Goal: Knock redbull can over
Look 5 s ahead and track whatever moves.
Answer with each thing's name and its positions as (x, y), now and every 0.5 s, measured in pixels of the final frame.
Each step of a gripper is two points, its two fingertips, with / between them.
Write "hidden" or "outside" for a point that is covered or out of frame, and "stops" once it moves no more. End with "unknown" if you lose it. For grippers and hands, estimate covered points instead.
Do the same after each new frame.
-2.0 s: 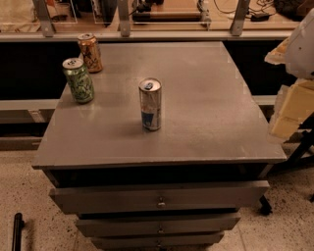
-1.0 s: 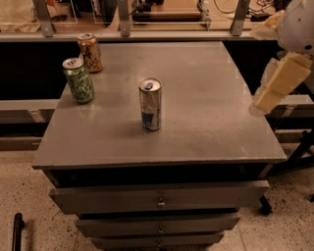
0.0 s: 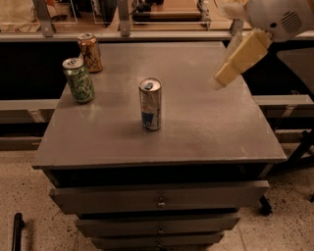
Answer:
robot gripper: (214, 85)/(220, 8) (192, 94)/(204, 25) (169, 102)/(189, 42) (162, 107)/(181, 50) (157, 113)/(174, 57) (152, 119)/(168, 63) (146, 124)/(161, 67) (142, 124)/(160, 72) (140, 116)/(154, 77) (138, 109)/(148, 82) (136, 104)/(143, 81)

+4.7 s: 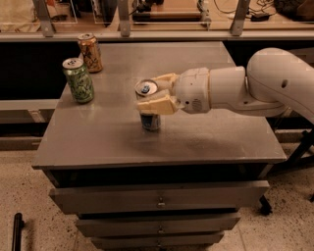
silver and blue Red Bull can: (149, 105) (147, 100) (146, 96) (147, 92) (152, 91) (154, 90) (152, 88) (153, 88) (154, 89) (153, 90) (153, 91)
robot gripper: (138, 106)/(146, 83) (135, 103)/(141, 80) (131, 100)/(137, 76) (131, 99)/(135, 74) (135, 100)/(139, 74) (137, 99)/(141, 74) (138, 98)/(142, 75) (140, 98)/(142, 76) (141, 100)/(142, 78) (141, 104)/(142, 76) (142, 110)/(143, 67)

